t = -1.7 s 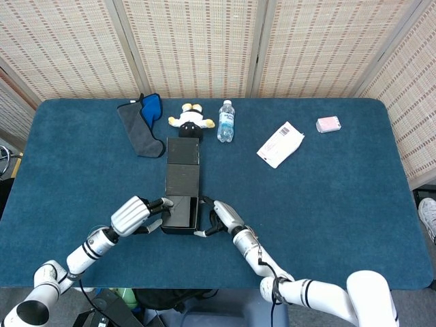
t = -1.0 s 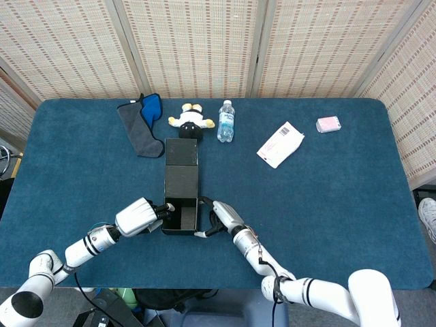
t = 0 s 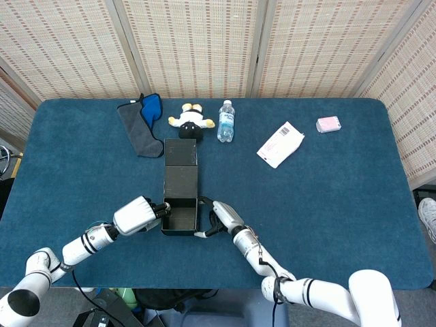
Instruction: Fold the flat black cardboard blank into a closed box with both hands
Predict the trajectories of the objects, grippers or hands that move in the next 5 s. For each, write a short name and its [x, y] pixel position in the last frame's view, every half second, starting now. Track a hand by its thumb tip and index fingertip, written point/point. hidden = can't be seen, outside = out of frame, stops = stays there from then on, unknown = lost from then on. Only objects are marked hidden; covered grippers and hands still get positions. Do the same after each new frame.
black cardboard box: [181, 189] [175, 191] [173, 191] [173, 191] [173, 191] [173, 191] [173, 189] [171, 187] [174, 188] [185, 191] [180, 200]
left robot hand: [160, 221]/[170, 206] [140, 223]/[152, 196] [134, 230]/[142, 187] [142, 232]/[144, 189] [153, 234]/[155, 193] [160, 234]/[157, 194] [164, 233]/[156, 195] [164, 232]/[155, 196] [165, 234]/[157, 196] [173, 237]/[167, 198] [172, 237]/[166, 198]
right robot hand: [194, 234]/[198, 202] [197, 224]/[197, 210] [196, 224]/[195, 211] [208, 215]/[206, 186] [220, 202]/[220, 172] [223, 202]/[224, 173] [226, 201]/[227, 173] [226, 201]/[228, 177] [211, 202]/[217, 170] [191, 200]/[204, 168] [189, 215]/[197, 177]

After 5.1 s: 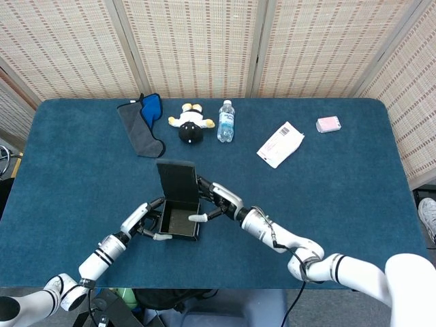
black cardboard box: [179, 202] [176, 228] [179, 227] [181, 225] [181, 226] [180, 226] [180, 225] [180, 223] [178, 219] [176, 215] [176, 214]
left robot hand: [172, 236]/[166, 198] [162, 237]/[172, 199] [166, 236]/[174, 197] [169, 235]/[173, 194] [169, 236]/[171, 193] [165, 238]/[163, 194] [160, 237]/[155, 194] [154, 234]/[147, 191] [149, 232]/[142, 189] [147, 230]/[140, 187] [142, 227]/[134, 183]
right robot hand: [189, 218]/[196, 179] [194, 236]/[181, 191] [191, 236]/[177, 196] [191, 235]/[175, 199] [190, 237]/[172, 205] [191, 238]/[171, 209] [192, 239]/[172, 211] [193, 238]/[172, 212] [193, 235]/[173, 211] [192, 231]/[174, 210] [195, 227]/[179, 203]

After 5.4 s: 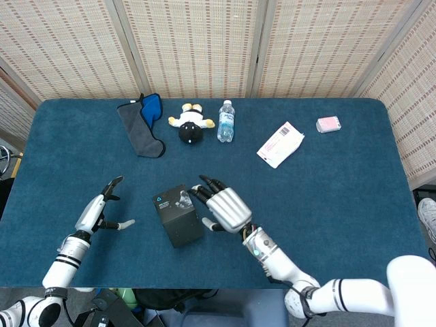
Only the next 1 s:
left robot hand: [134, 221]/[123, 177] [98, 221]/[80, 176] [72, 234]/[49, 189]
right robot hand: [203, 219]/[189, 191] [285, 198]/[281, 180] [339, 215]/[338, 198]

